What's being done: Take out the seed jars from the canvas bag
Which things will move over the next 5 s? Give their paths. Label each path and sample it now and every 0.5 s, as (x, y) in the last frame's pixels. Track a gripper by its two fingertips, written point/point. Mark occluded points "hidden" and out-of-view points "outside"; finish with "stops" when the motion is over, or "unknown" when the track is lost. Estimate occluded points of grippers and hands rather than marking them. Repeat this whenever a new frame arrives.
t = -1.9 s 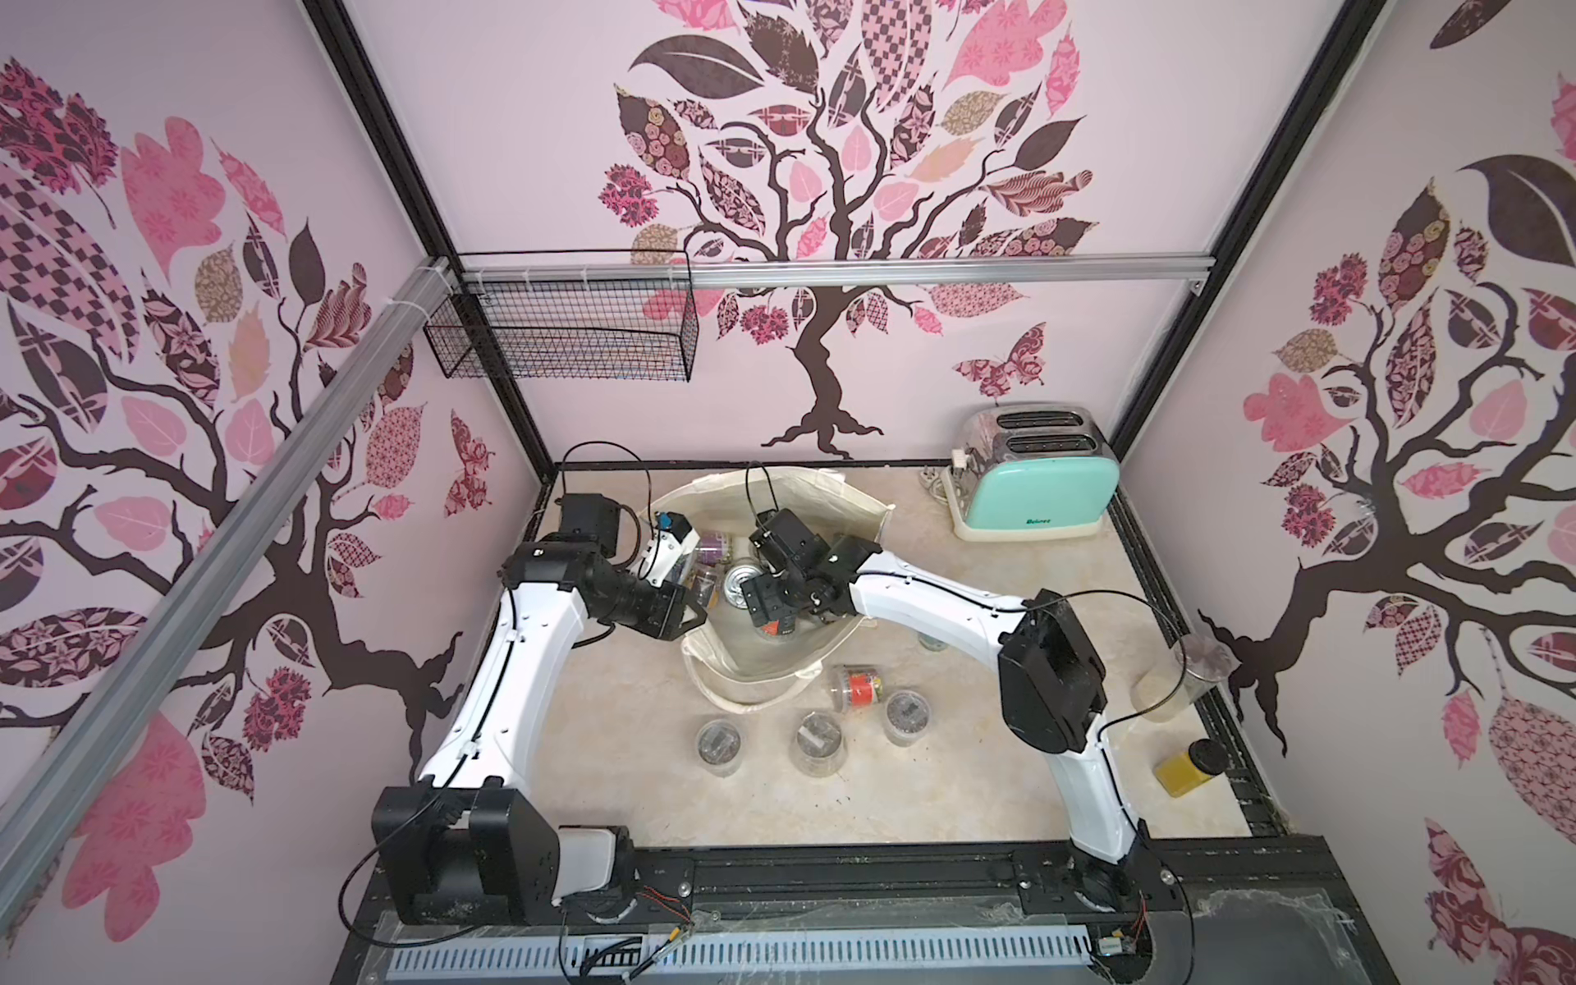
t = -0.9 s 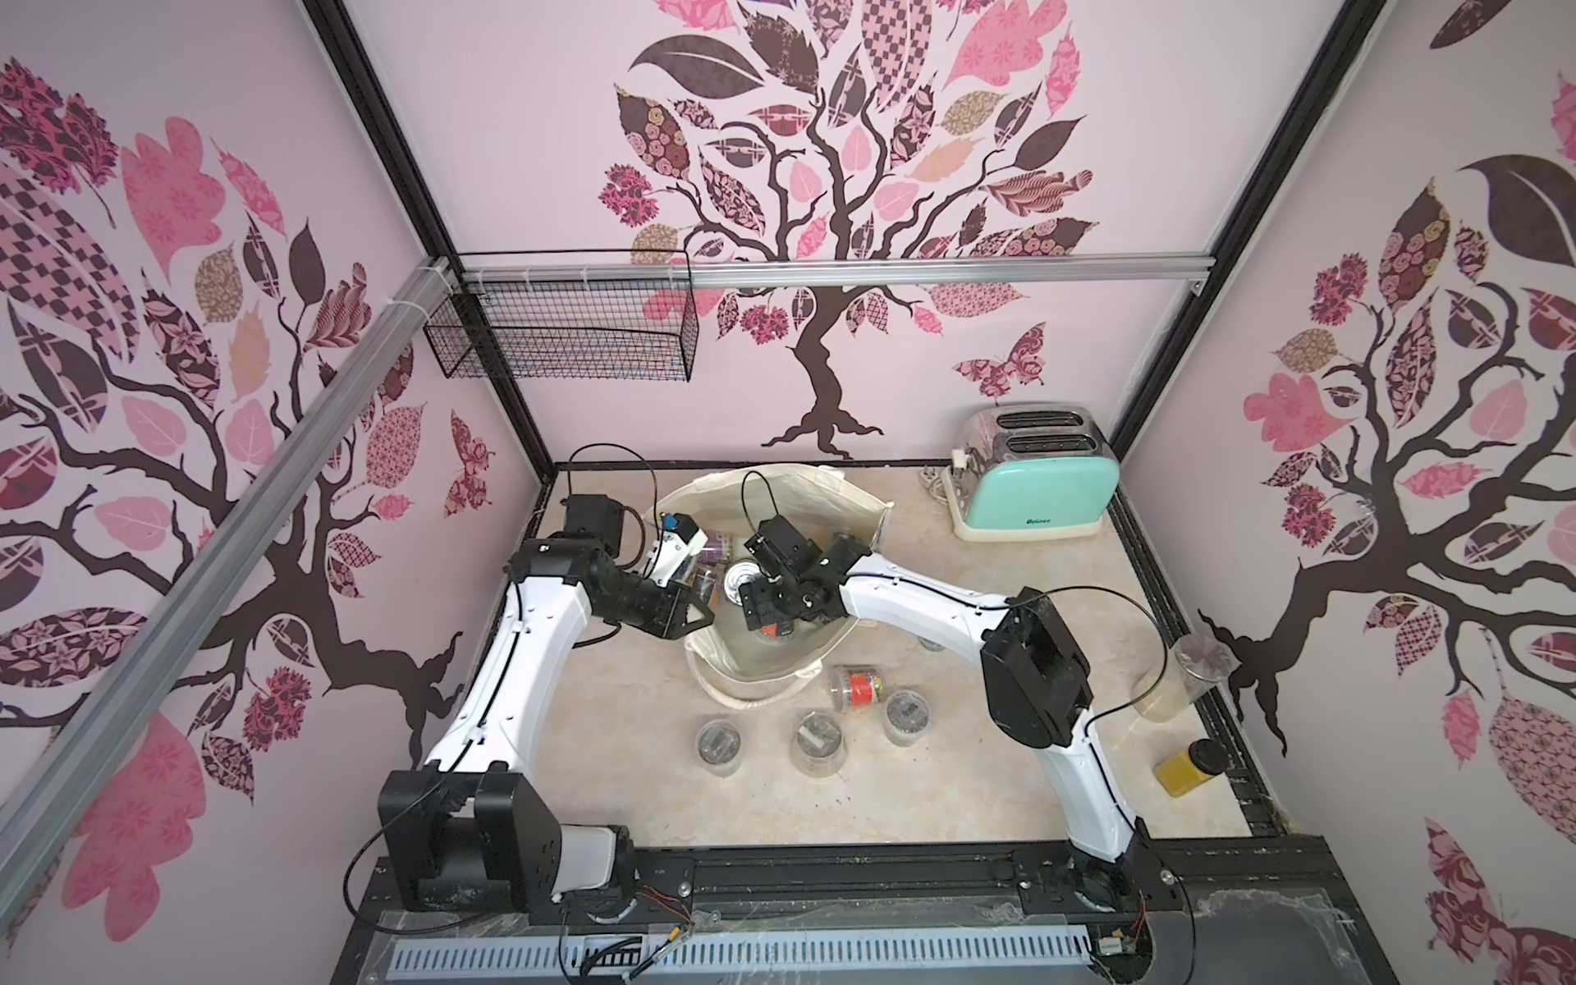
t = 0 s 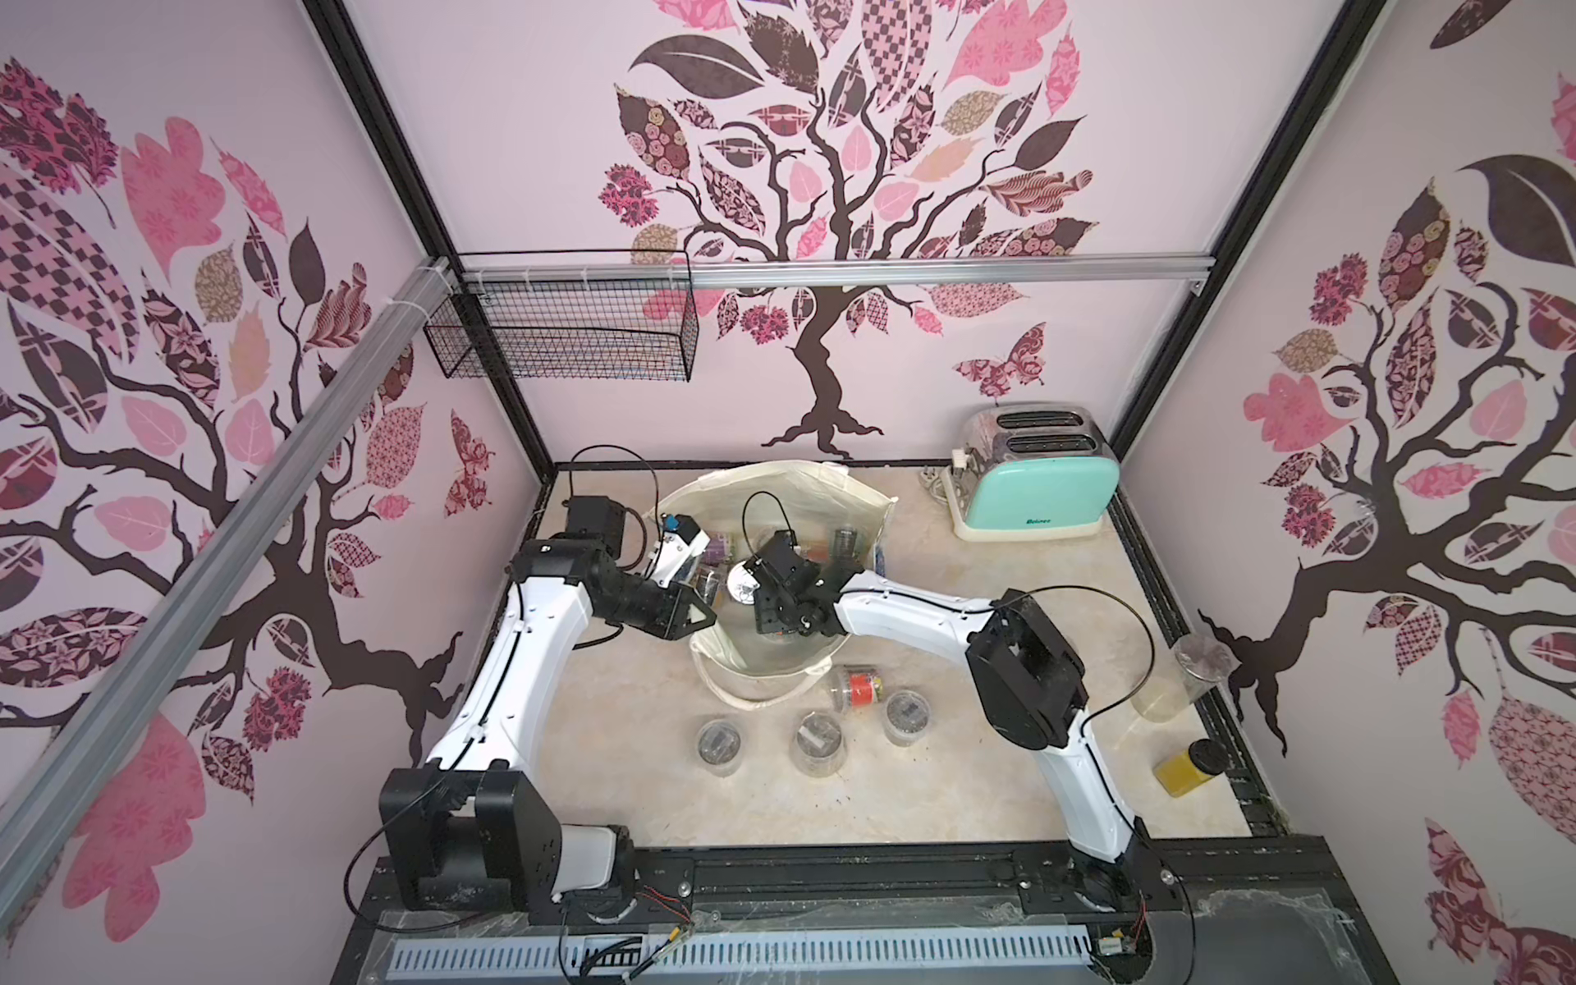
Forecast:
cream canvas bag: (773, 579) (773, 576) (773, 561) (777, 525) stops
red-label seed jar: (773, 618) hidden hidden (822, 506) (946, 485) hidden (963, 684) stops
robot's left gripper: (707, 618)/(714, 621) (704, 616)/(711, 618) (697, 597)/(705, 600) (692, 542)/(703, 544) (692, 505)/(705, 506) (687, 504)/(703, 504) (680, 514)/(695, 515) (672, 519)/(689, 520) (666, 550)/(685, 552) (644, 555)/(678, 557) (635, 511)/(685, 512)
robot's right gripper: (763, 609)/(799, 605) (766, 597)/(799, 594) (762, 560)/(796, 558) (801, 489)/(837, 491) (925, 469)/(966, 477) (955, 626)/(997, 634) (943, 655)/(985, 662) (917, 607)/(966, 607) (781, 483)/(822, 467) (749, 538)/(784, 527) (767, 575)/(801, 564)

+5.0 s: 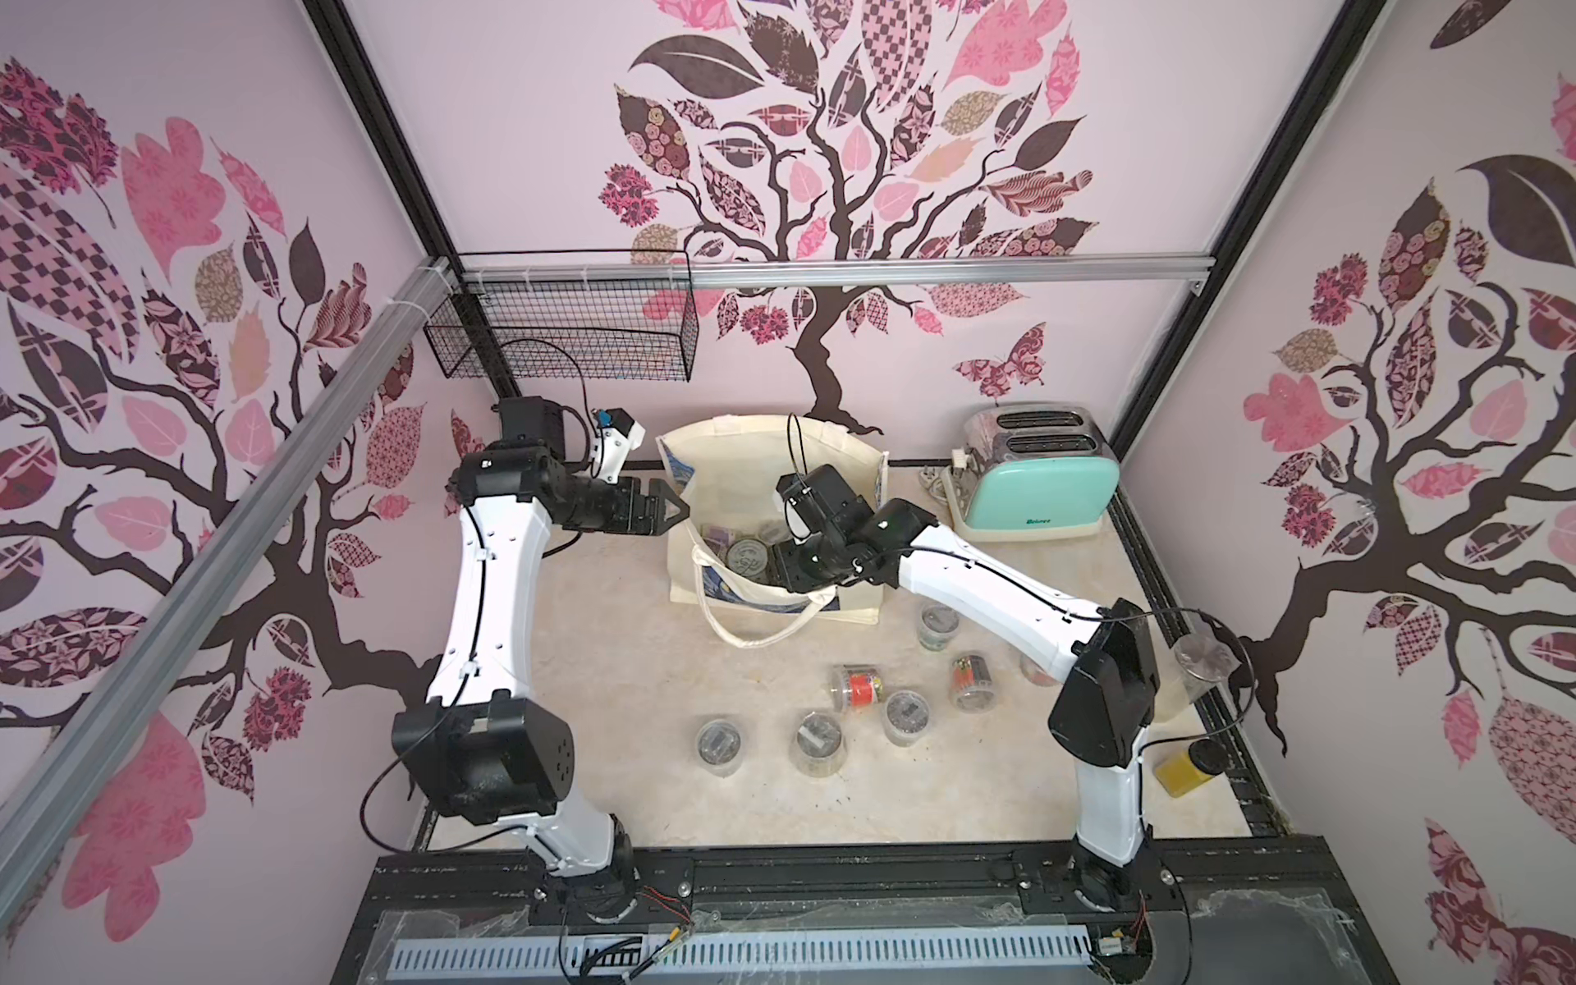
cream canvas bag: (776, 522) (776, 522) (773, 527) (775, 554) (776, 577) stops
robot's left gripper: (635, 511)/(685, 512) (645, 504)/(686, 505) (675, 499)/(691, 502) (692, 557)/(695, 558) (705, 603)/(708, 605) (708, 608)/(710, 609) (706, 604)/(709, 606) (689, 608)/(692, 609) stops
robot's right gripper: (767, 575)/(801, 564) (759, 581)/(793, 569) (756, 589)/(791, 576) (741, 542)/(784, 524) (772, 591)/(821, 574) (737, 581)/(786, 569) (719, 578)/(773, 572) (707, 618)/(752, 609) (693, 606)/(732, 605) stops

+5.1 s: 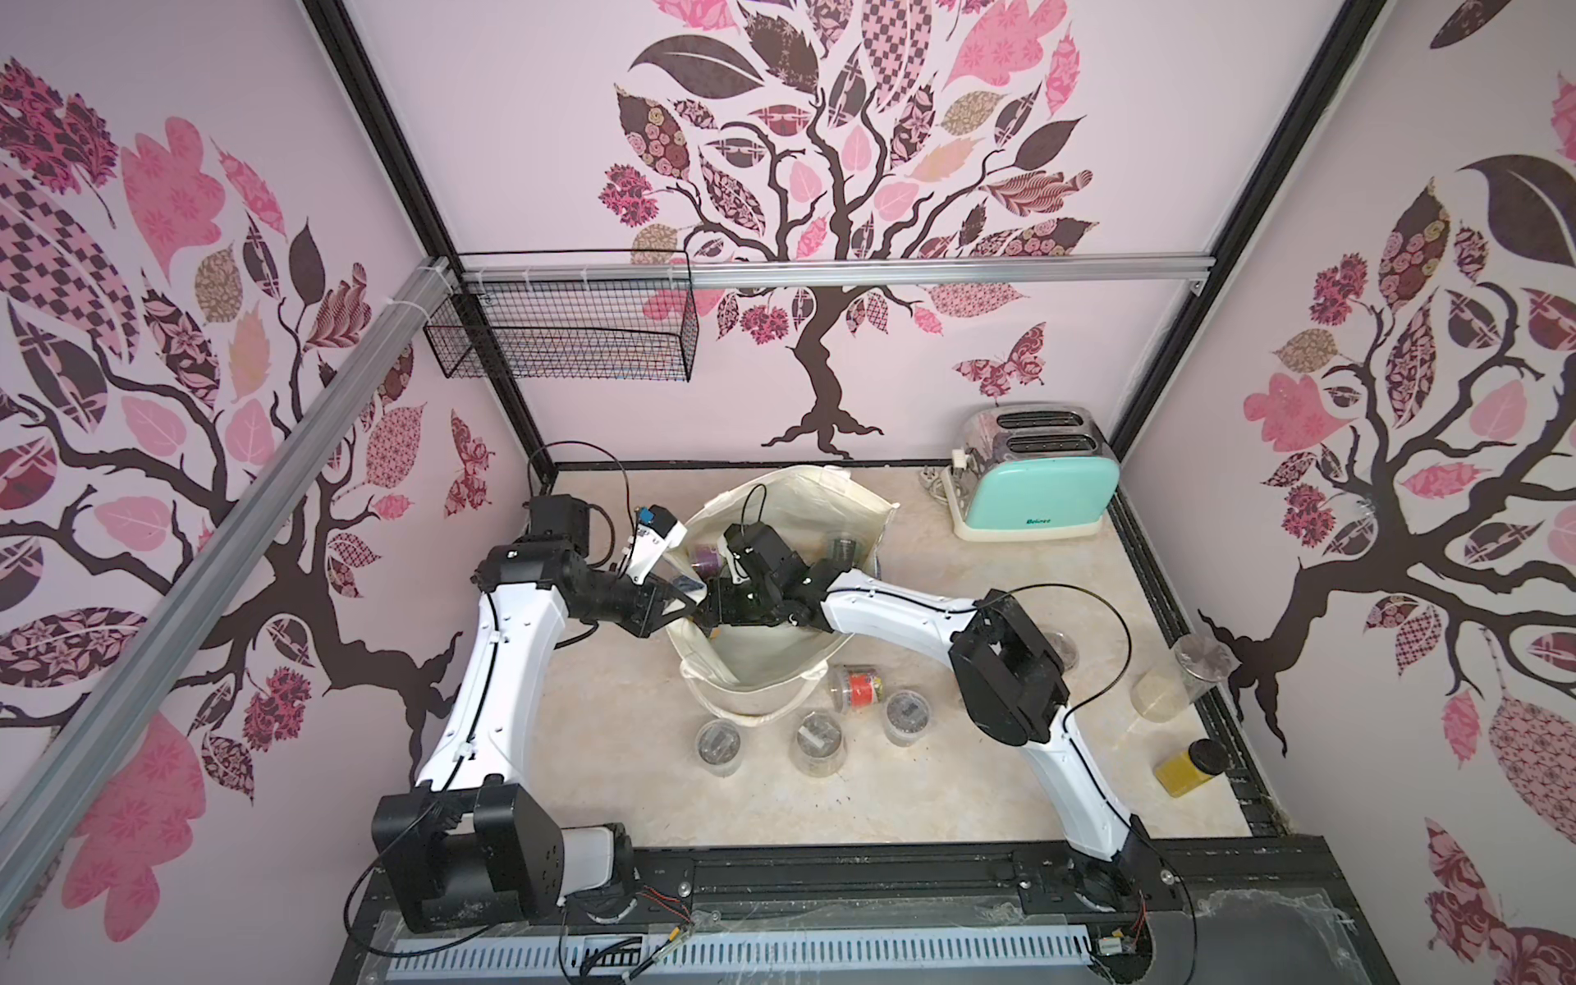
yellow-label seed jar: hidden hidden hidden (721, 598) (748, 597) (760, 608) (750, 613) stops
robot's left gripper: (690, 607)/(692, 608) (689, 606)/(692, 608) (685, 597)/(688, 598) (687, 602)/(689, 604) (690, 592)/(692, 593) (678, 577)/(681, 578) (687, 588)/(690, 589) (700, 603)/(703, 604) (709, 613)/(712, 614) stops
robot's right gripper: (689, 610)/(723, 610) (693, 608)/(724, 604) (698, 604)/(728, 601) (723, 577)/(751, 575) (768, 517)/(797, 515) (829, 488)/(864, 483) (806, 532)/(847, 508) (764, 600)/(802, 579) (783, 646)/(832, 615) (745, 626)/(791, 595) (741, 637)/(784, 607)

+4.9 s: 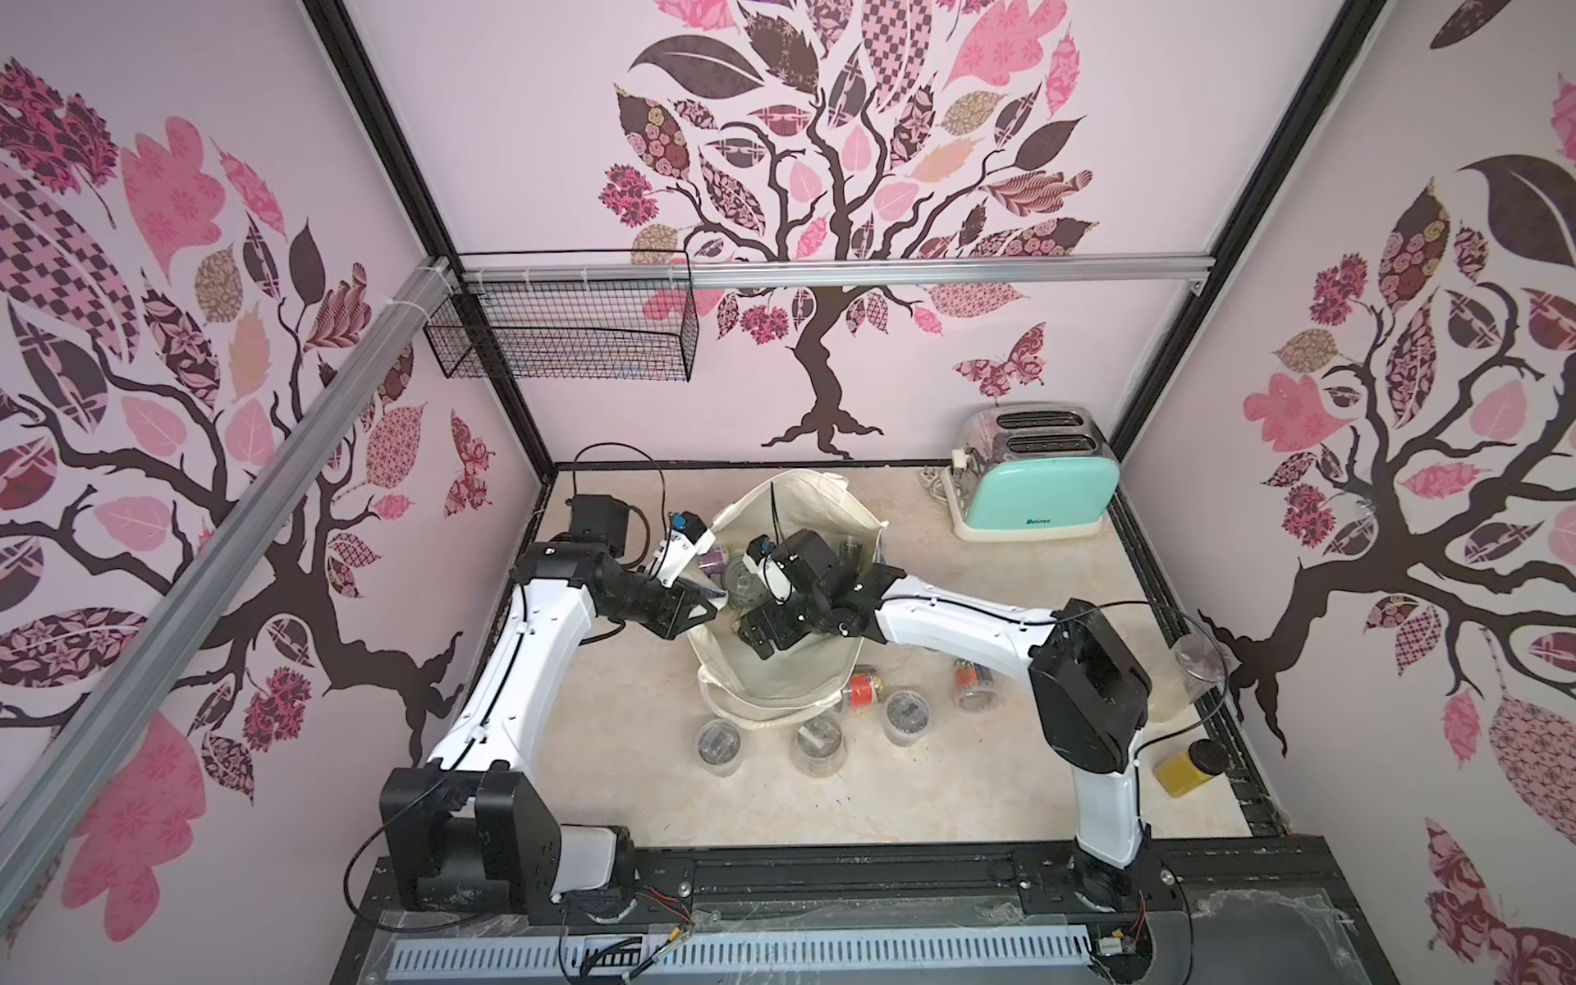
yellow-label seed jar: (753, 623) (751, 621) (751, 621) (749, 617) (749, 614) (754, 599) (795, 548) (904, 530) (946, 589) (928, 646) (934, 658)
robot's right gripper: (741, 634)/(785, 604) (744, 641)/(786, 610) (738, 636)/(779, 608) (738, 642)/(776, 616) (740, 636)/(773, 614) (746, 611)/(779, 590) (795, 570)/(827, 551) (902, 548)/(938, 530) (941, 604)/(982, 588) (925, 664)/(964, 653) (924, 668)/(967, 653)

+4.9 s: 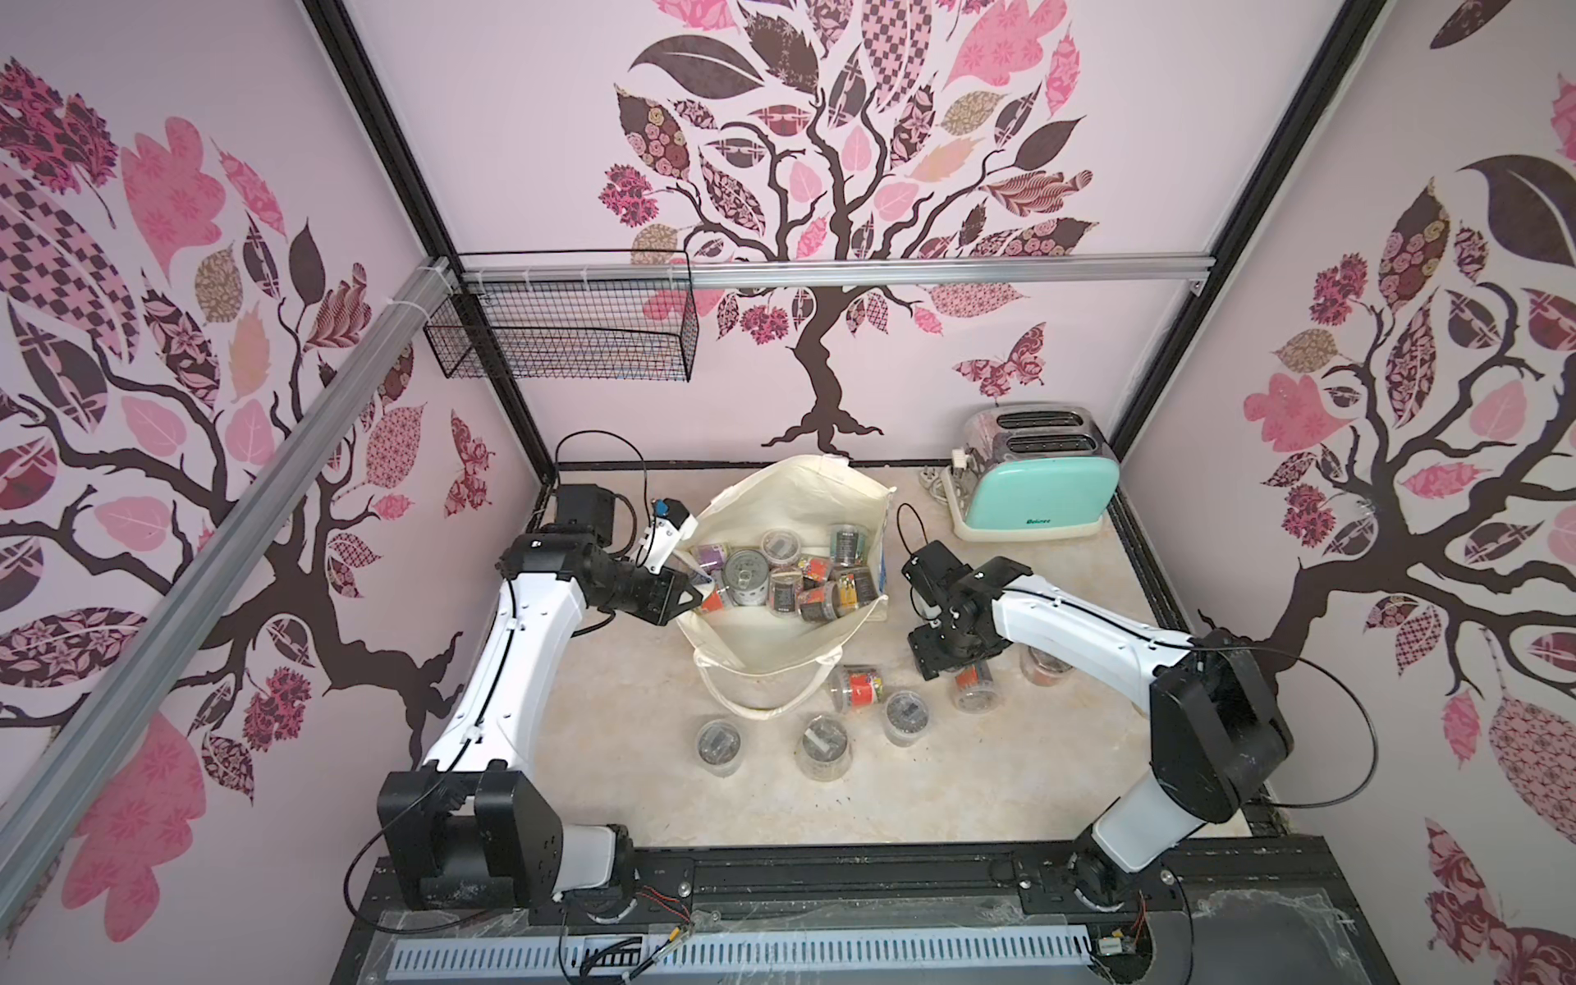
robot's left gripper: (694, 599)/(697, 601) (695, 600)/(698, 601) (701, 602)/(703, 603) (714, 622)/(717, 623) stops
robot's right gripper: (924, 667)/(965, 652) (918, 665)/(967, 648) (916, 550)/(964, 531) (783, 581)/(827, 556) (818, 603)/(872, 585) (826, 589)/(879, 584) (817, 584)/(870, 582) (783, 584)/(830, 575) (786, 599)/(832, 584) (803, 572)/(850, 558) (812, 587)/(851, 569)

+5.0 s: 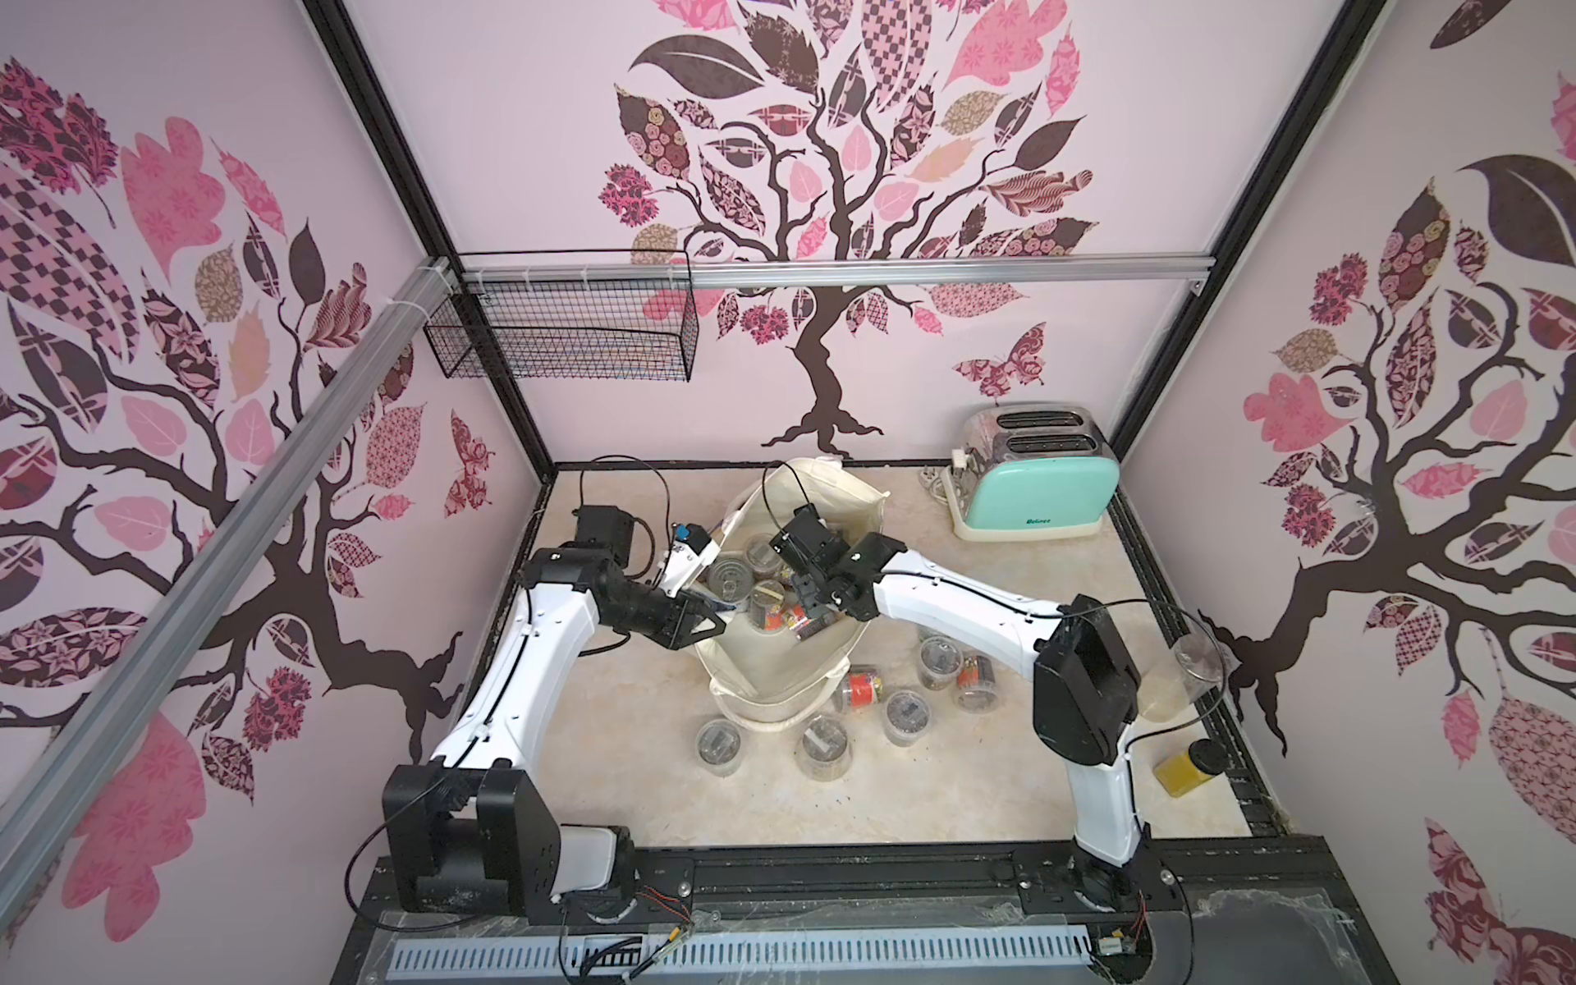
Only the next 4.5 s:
robot's right gripper: (813, 588)/(852, 571) (816, 592)/(851, 565) (814, 591)/(843, 565) (812, 590)/(843, 563) (808, 589)/(836, 565) (777, 584)/(807, 564) (784, 564)/(825, 541) (782, 624)/(827, 595) (770, 641)/(812, 602) (764, 643)/(804, 603)

